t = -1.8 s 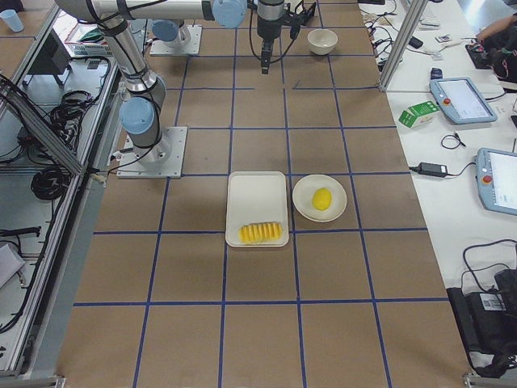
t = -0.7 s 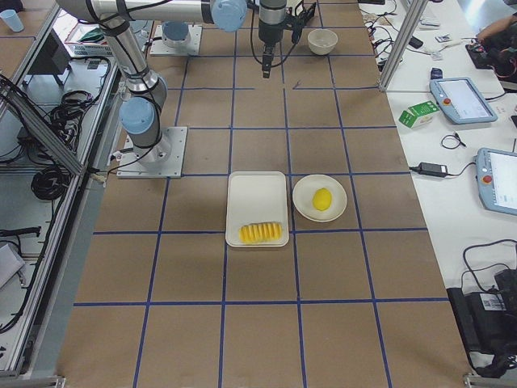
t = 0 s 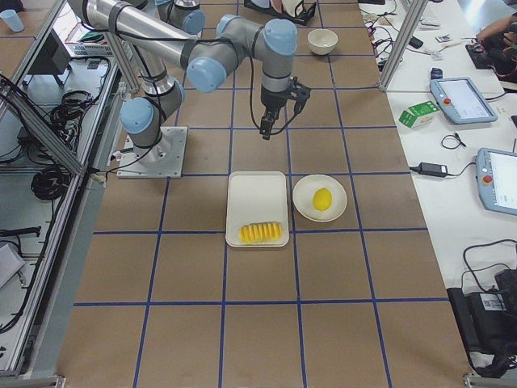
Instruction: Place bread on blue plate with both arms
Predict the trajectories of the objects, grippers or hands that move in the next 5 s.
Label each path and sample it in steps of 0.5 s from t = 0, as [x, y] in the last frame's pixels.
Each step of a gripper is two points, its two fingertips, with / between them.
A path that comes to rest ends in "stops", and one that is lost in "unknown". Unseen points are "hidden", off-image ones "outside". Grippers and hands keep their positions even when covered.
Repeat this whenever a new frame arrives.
yellow ridged bread: [260, 233] [260, 233] [260, 233] [260, 233] [260, 233] [259, 232] [259, 227] [266, 197] [273, 163] [278, 125] [280, 102]
robot's right gripper: [275, 118]/[267, 137] [273, 173]/[267, 195] [272, 206]/[272, 229] [267, 216]/[267, 239] [266, 218]/[266, 240] [265, 224]/[265, 235] [263, 227]/[263, 231] [272, 203]/[272, 206] [280, 153]/[280, 155] [285, 114]/[285, 116] [285, 97]/[285, 99]

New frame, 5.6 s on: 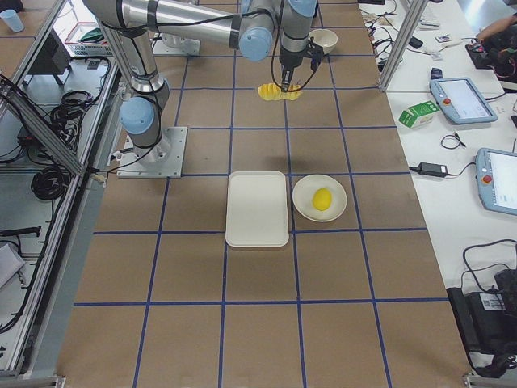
yellow ridged bread: [279, 92] [281, 86] [282, 81] [282, 77] [282, 73] [280, 75] [277, 78] [275, 81] stops
robot's left gripper: outside outside [275, 41]/[275, 41] [273, 63]/[273, 63] [276, 62]/[276, 64] [284, 32]/[284, 39] outside outside stops
robot's right gripper: [285, 89]/[284, 91] [285, 85]/[284, 87] [287, 76]/[287, 78] [286, 71]/[286, 72] [286, 70]/[286, 71] [284, 74]/[284, 75] [281, 75]/[281, 76] [278, 78]/[278, 80] [277, 74]/[276, 83] [278, 68]/[276, 81] [284, 72]/[281, 86]

